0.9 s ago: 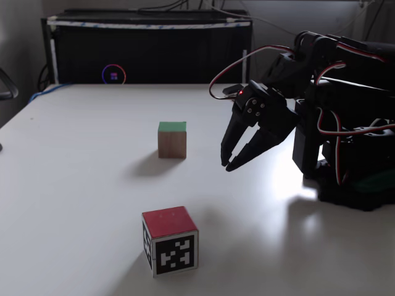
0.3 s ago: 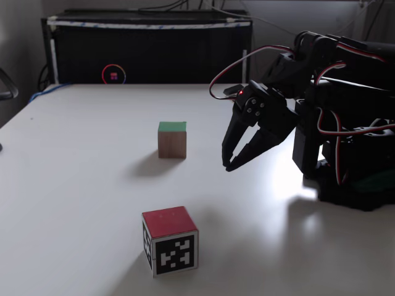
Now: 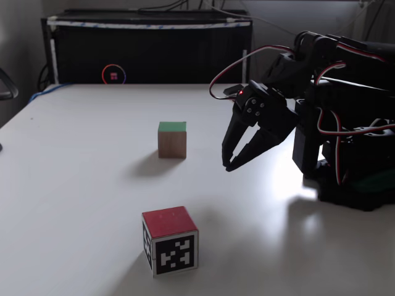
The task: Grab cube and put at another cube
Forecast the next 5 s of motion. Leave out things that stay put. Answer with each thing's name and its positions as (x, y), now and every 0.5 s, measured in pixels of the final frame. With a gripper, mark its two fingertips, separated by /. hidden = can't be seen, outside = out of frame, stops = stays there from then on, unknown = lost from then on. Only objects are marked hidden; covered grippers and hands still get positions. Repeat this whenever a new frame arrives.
wooden cube with green top: (172, 140) (172, 140) (172, 140) (172, 140) (172, 140) (172, 140) (173, 138) (174, 136) (183, 124) (196, 105) (189, 135)
gripper: (229, 170)/(229, 169) (224, 150)/(223, 150) (200, 110)/(168, 102) (205, 102)/(165, 95) (199, 118)/(159, 115) (194, 135)/(154, 135) (189, 147)/(153, 149) (187, 151)/(163, 151) (188, 134)/(161, 131) (205, 124)/(172, 117) (204, 160)/(167, 160)

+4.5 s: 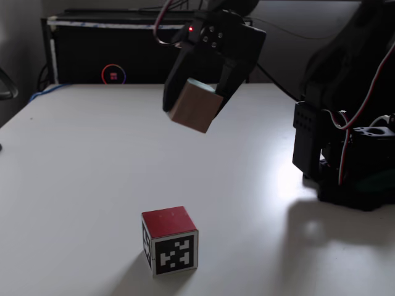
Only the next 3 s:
wooden cube with green top: (196, 105) (189, 135) (181, 164) (176, 187) (172, 193) (170, 196) (170, 196)
gripper: (205, 124)/(172, 117) (204, 160)/(167, 160) (205, 186)/(164, 190) (191, 203)/(150, 209) (193, 208)/(149, 217) (198, 192)/(137, 204) (214, 63)/(164, 32)

